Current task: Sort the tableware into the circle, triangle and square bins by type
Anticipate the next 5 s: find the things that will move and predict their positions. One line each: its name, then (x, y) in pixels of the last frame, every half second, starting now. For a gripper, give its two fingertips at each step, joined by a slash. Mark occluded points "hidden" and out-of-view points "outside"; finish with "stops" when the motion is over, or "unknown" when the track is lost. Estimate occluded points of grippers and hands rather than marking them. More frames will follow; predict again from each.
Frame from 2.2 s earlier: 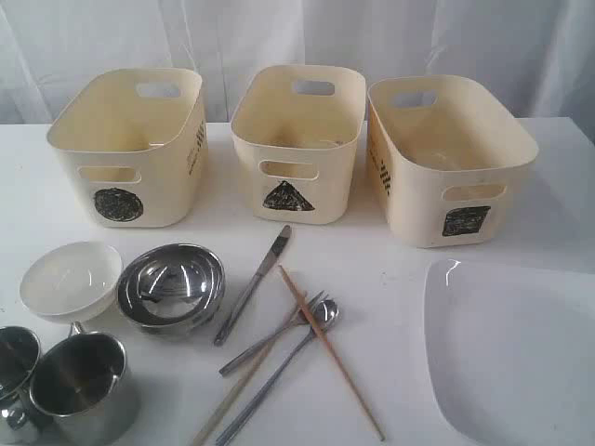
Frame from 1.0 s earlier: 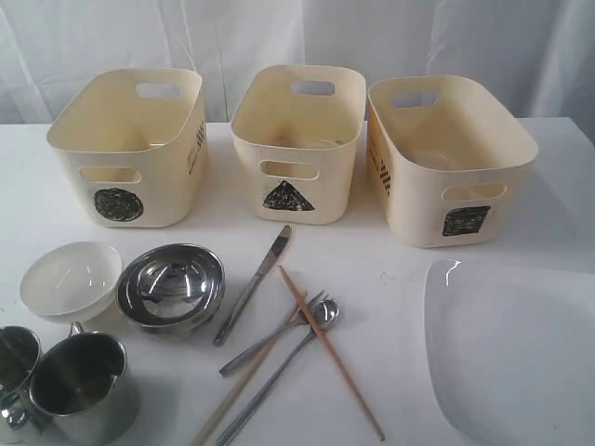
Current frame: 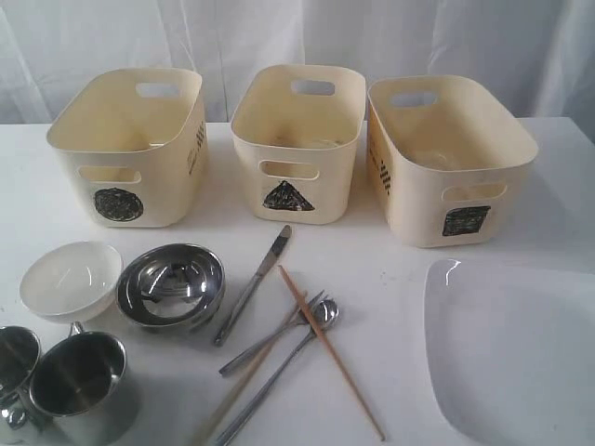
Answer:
small steel mug: (9, 383) (9, 383) (9, 383) (9, 383) (7, 366) (0, 325) (79, 45) (131, 81) (151, 130) (160, 132) (160, 132)
robot's left gripper: outside outside outside outside/(14, 286) outside/(7, 306) outside outside outside outside (3, 171)/(13, 174) (42, 211)/(97, 218)

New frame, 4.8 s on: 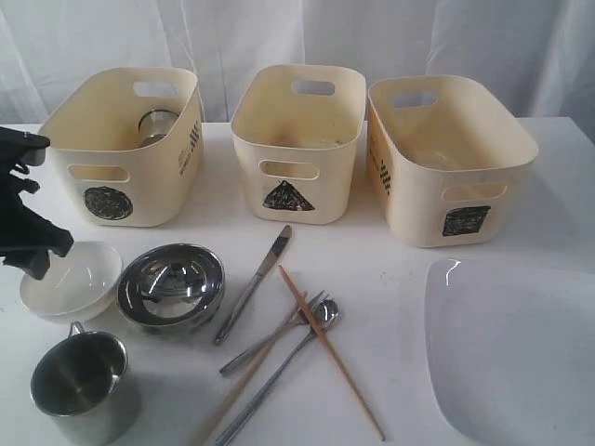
white bowl: (72, 282) (72, 282) (18, 182) (83, 81) (108, 152) (110, 175) stops
large steel mug: (85, 388) (85, 388) (85, 388) (85, 388) (85, 388) (85, 388) (85, 388) (80, 386) (75, 383) (63, 349) (49, 308)
robot's left gripper: (26, 200)/(80, 209) (61, 232)/(108, 235) (8, 180)/(19, 181) outside outside (15, 113)/(25, 114) (65, 312)/(69, 312) (59, 232)/(63, 232) (25, 254)/(80, 268) (43, 288)/(68, 295) (37, 242)/(45, 244)

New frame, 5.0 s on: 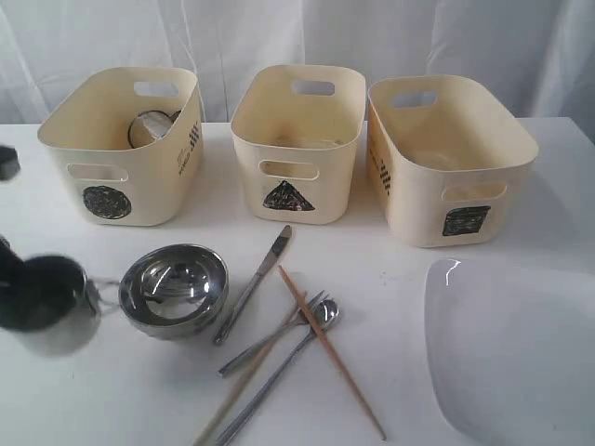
large steel mug: (48, 305) (55, 9) (109, 108) (111, 157) (111, 156) (109, 157) stops
steel bowl: (174, 291) (174, 291) (174, 291) (174, 291) (174, 291) (174, 291) (158, 257) (112, 150) (99, 65) (131, 95) (127, 99)
robot's left gripper: (30, 221)/(39, 223) outside outside (42, 52)/(84, 58) (89, 185)/(140, 182) (123, 240)/(175, 230) (159, 249)/(169, 247) (66, 90)/(79, 91) outside outside outside

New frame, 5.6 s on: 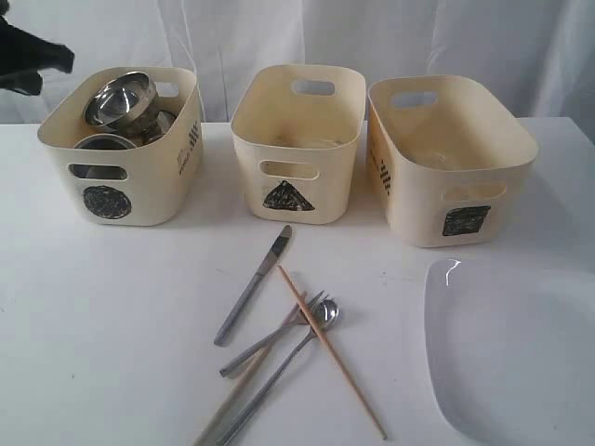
robot's left gripper: (40, 8)/(44, 8) outside outside outside outside outside stops
robot's right gripper: outside outside outside outside outside outside outside outside outside (356, 340)/(356, 340) (339, 358)/(355, 349)

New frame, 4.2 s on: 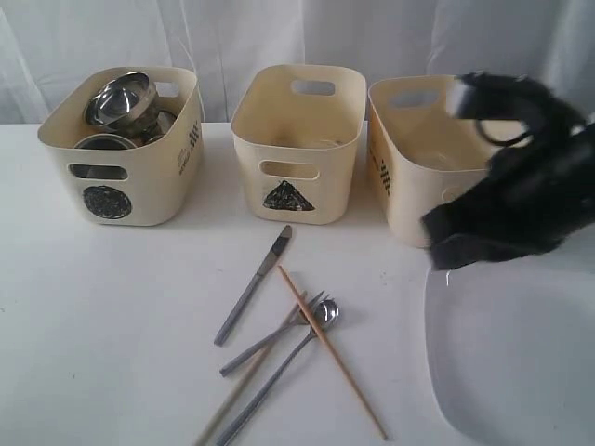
wooden chopstick: (332, 353) (332, 353) (332, 353) (332, 353) (326, 356) (320, 353) (295, 196) (276, 52) (329, 130) (314, 142) hidden
robot's right gripper: (439, 261)/(439, 261) (346, 349)/(346, 349) (330, 338)/(348, 327) (311, 377)/(341, 355) (305, 377)/(335, 357) (318, 365)/(323, 362) (268, 235)/(274, 233) (270, 25)/(277, 24) (298, 83)/(328, 83) (280, 60)/(314, 60) (276, 246)/(276, 246)

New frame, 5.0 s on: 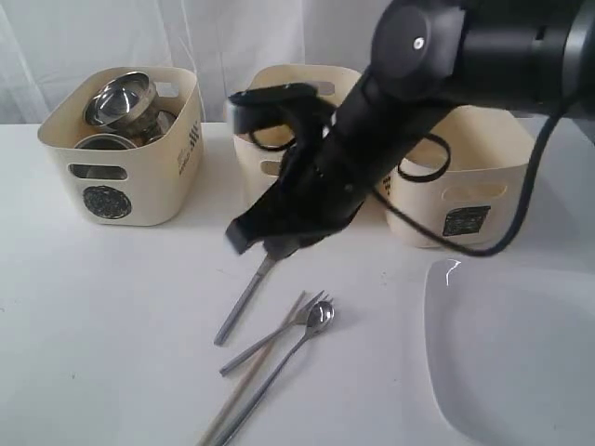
steel knife: (253, 285) (253, 285) (253, 285) (253, 285) (253, 285) (262, 288) (262, 288) (260, 287) (254, 283) (230, 267) (212, 209)
steel fork: (276, 333) (276, 333) (276, 333) (276, 333) (276, 333) (287, 336) (294, 337) (300, 337) (304, 337) (301, 333) (298, 330)
long steel spoon: (275, 374) (275, 374) (275, 374) (275, 374) (275, 374) (280, 376) (283, 379) (287, 380) stops
wooden chopstick: (248, 374) (248, 374) (248, 374) (248, 374) (248, 374) (259, 376) stops
robot's right gripper: (276, 246)/(276, 246) (220, 311)/(227, 307) (190, 286)/(244, 277) (245, 292)/(291, 278) (231, 288)/(277, 280) (258, 315)/(302, 302) (244, 295)/(274, 287) (243, 296)/(273, 288) (257, 306)/(266, 303) (228, 305)/(237, 301) (200, 226)/(210, 223)

